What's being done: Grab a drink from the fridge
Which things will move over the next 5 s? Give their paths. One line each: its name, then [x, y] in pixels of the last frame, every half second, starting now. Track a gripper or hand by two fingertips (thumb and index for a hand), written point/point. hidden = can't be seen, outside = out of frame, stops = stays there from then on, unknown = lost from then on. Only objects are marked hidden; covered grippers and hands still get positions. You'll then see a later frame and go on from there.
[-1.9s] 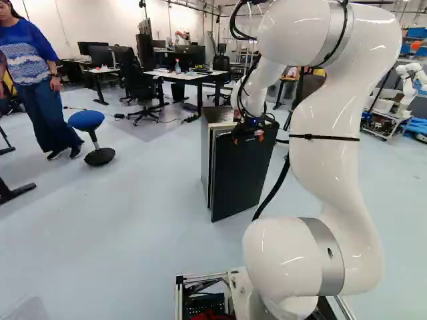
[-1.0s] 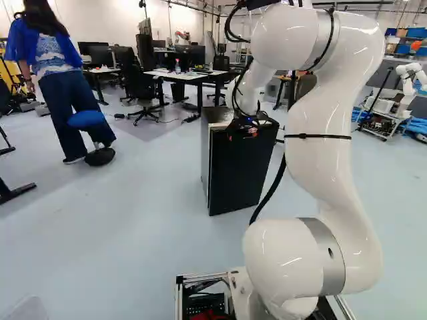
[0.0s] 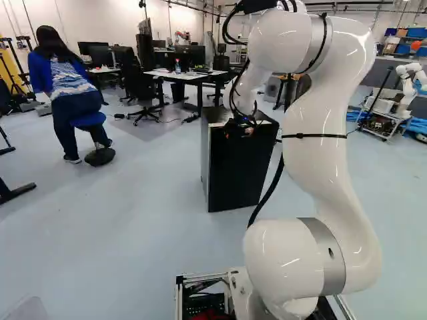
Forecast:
robot's right gripper: [227, 137]/[249, 134] [227, 135]/[248, 132] [227, 138]/[249, 135] [225, 138]/[248, 137] [221, 128]/[244, 128] [220, 116]/[243, 117] [220, 109]/[242, 110] [222, 109]/[244, 110] [224, 110]/[245, 112] [224, 110]/[245, 112] [227, 108]/[247, 110]

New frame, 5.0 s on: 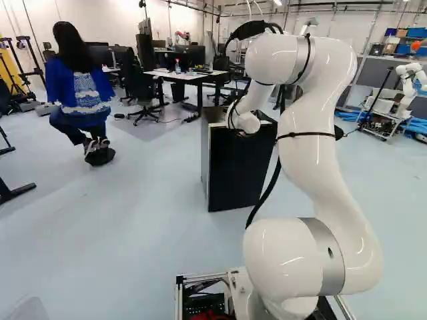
human hand on the left: outside outside outside outside [57, 105]/[59, 108] [59, 111]/[60, 114] [66, 113]/[69, 117] [62, 117]/[64, 121] [56, 110]/[58, 114] [56, 102]/[57, 106] outside
robot's right gripper: [227, 108]/[247, 110] [226, 108]/[246, 109] [225, 109]/[244, 109] [226, 108]/[245, 109] [231, 107]/[239, 108] [232, 102]/[239, 103] [232, 101]/[240, 101] [231, 101]/[239, 101] [230, 102]/[238, 102] [229, 105]/[237, 105] [227, 113]/[237, 113]

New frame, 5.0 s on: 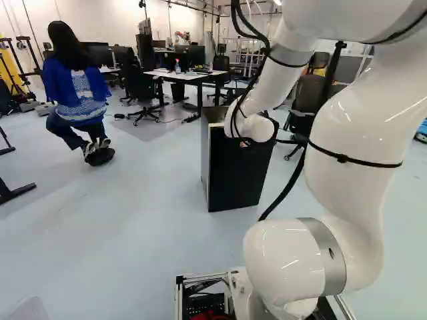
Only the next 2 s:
robot's right gripper: [227, 113]/[237, 113] [227, 124]/[237, 124] [228, 135]/[238, 134] [228, 142]/[239, 142] [228, 144]/[240, 144]

